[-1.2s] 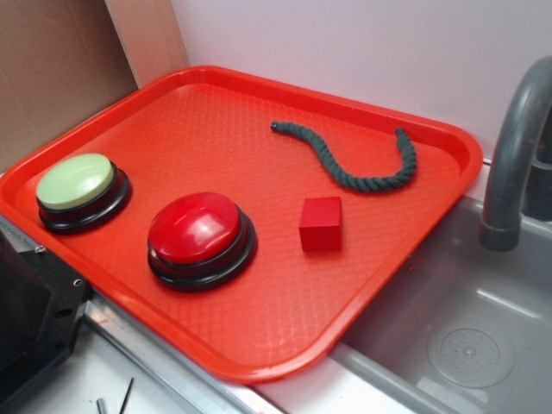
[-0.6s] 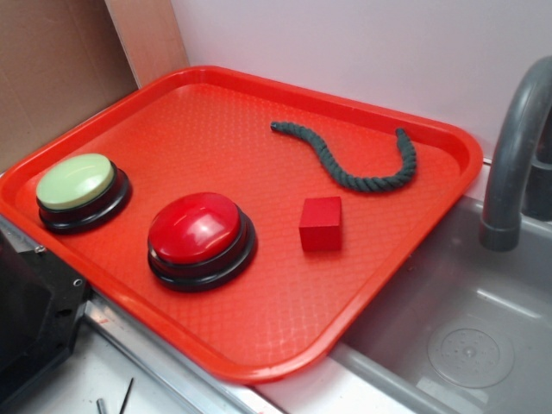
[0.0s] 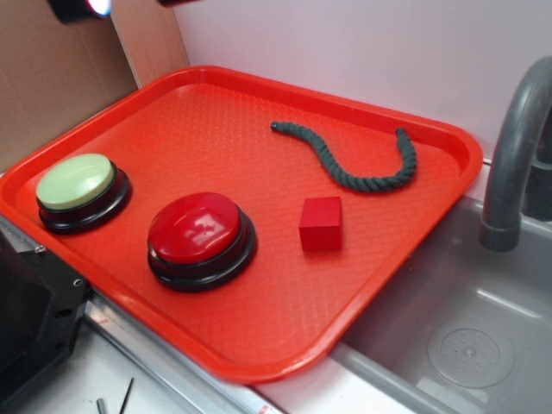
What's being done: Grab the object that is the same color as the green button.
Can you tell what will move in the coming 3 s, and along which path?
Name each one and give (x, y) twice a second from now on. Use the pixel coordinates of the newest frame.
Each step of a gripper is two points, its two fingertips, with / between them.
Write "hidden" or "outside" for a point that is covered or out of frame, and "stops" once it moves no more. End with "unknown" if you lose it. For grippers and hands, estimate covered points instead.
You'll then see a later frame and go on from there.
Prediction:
dark green rope: (348, 179) (348, 179) (348, 179) (348, 179) (325, 159) (295, 133) (265, 107)
robot's right gripper: (111, 20)/(189, 3) (216, 78)/(292, 54) (282, 137)/(350, 113) (300, 173)/(362, 155) (325, 173)/(358, 162) (321, 171)/(340, 167) (288, 83)/(309, 83)

